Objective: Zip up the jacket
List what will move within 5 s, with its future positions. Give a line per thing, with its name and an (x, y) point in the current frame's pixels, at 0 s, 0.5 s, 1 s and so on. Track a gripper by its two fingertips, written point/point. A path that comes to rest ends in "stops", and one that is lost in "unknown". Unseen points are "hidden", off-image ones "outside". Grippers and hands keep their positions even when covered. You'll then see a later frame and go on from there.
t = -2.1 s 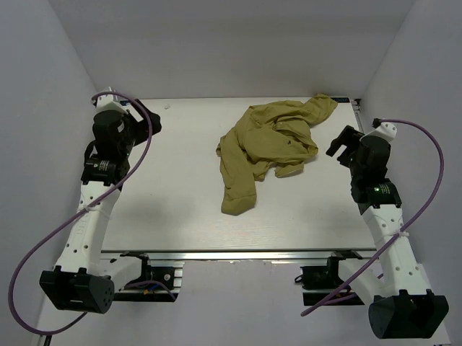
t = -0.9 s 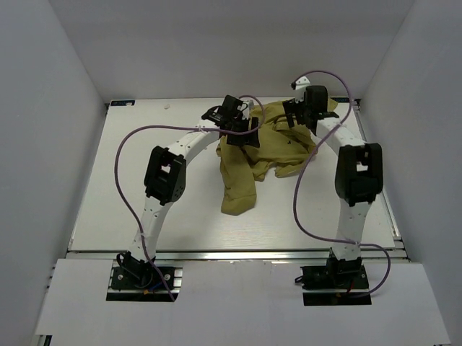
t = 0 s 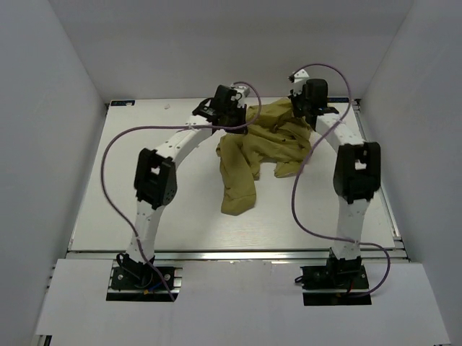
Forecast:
olive green hooded jacket: (267, 142) (264, 132) (252, 150) (241, 177) (235, 203) (235, 203) (234, 198) (232, 189) (232, 190) (234, 182) (237, 156)
robot's left gripper: (246, 131)/(246, 131) (215, 93)/(215, 93) (182, 72)/(182, 72) (219, 88)/(240, 88) (203, 120)/(225, 121) (192, 200)/(214, 203) (206, 161)/(206, 161) (165, 106)/(179, 96) (181, 131)/(200, 123) (183, 179)/(201, 170) (200, 121)/(217, 116)
robot's right gripper: (295, 106)/(295, 106) (335, 82)/(335, 82) (369, 74)/(369, 74) (309, 127)/(309, 127) (296, 134)/(316, 134) (269, 185)/(287, 183) (268, 195)/(286, 193) (265, 182)/(283, 180) (259, 181)/(277, 179) (261, 176)/(280, 176) (267, 146)/(286, 149)

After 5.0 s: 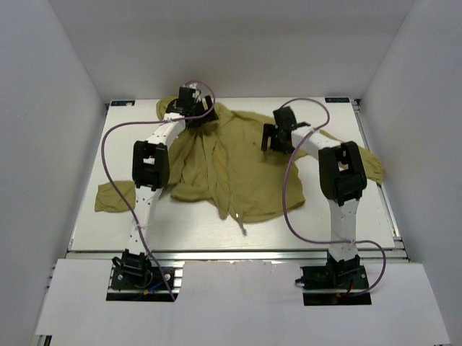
robot's left gripper: (199, 125)/(216, 120) (195, 121)/(212, 115) (169, 171)/(188, 161) (178, 190)/(192, 181) (174, 188)/(174, 188) (153, 202)/(172, 189) (172, 176)/(192, 166) (192, 178)/(211, 172) (193, 180)/(212, 175) (192, 184)/(212, 178) (192, 186)/(211, 180)
robot's right gripper: (265, 150)/(284, 152) (258, 144)/(277, 142) (210, 203)/(227, 193) (219, 201)/(219, 201) (209, 201)/(209, 201) (226, 223)/(239, 221) (240, 190)/(259, 185) (242, 201)/(252, 198) (245, 202)/(247, 201) (250, 196)/(250, 196) (257, 225)/(260, 224)

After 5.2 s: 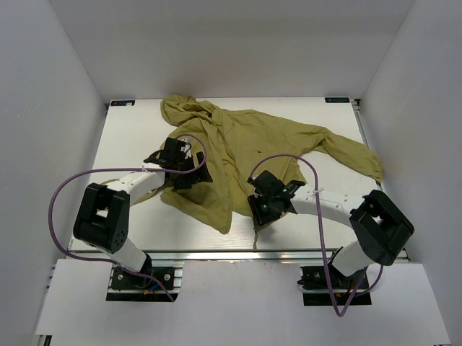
robot's left gripper: (192, 186)/(211, 180) (191, 185)/(211, 180) (190, 185)/(209, 179) (198, 193)/(219, 191) (216, 221)/(234, 225) (215, 225)/(228, 228) (217, 227)/(226, 229) (223, 229)/(225, 230) (231, 210)/(231, 210) (232, 166)/(232, 166) (227, 181)/(227, 181)
robot's right gripper: (255, 225)/(262, 223) (254, 223)/(264, 220) (257, 223)/(260, 222) (257, 221)/(257, 221) (259, 214)/(259, 214) (262, 217)/(262, 217) (265, 218)/(265, 218) (269, 218)/(269, 218) (259, 207)/(259, 207) (248, 178)/(248, 178) (256, 210)/(256, 210)

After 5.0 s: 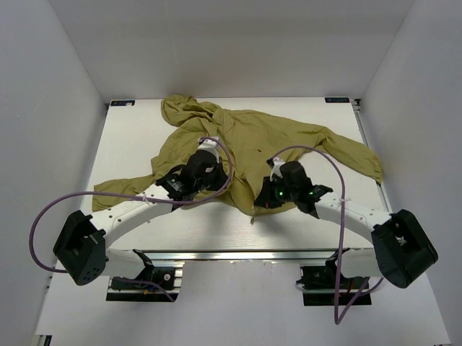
robot's left gripper: (227, 178)/(227, 178) (226, 191)/(226, 191) (226, 193)/(226, 193) (223, 194)/(223, 194) (223, 195)/(223, 195) (225, 196)/(225, 196) (225, 196)/(225, 196) (226, 194)/(226, 194) (226, 174)/(226, 174) stops
robot's right gripper: (254, 203)/(254, 203) (258, 226)/(267, 224) (257, 226)/(267, 224) (258, 227)/(263, 225) (258, 230)/(262, 229) (256, 232)/(265, 230) (260, 233)/(260, 232) (251, 210)/(251, 210) (241, 181)/(241, 181) (240, 183)/(240, 183) (234, 182)/(234, 182)

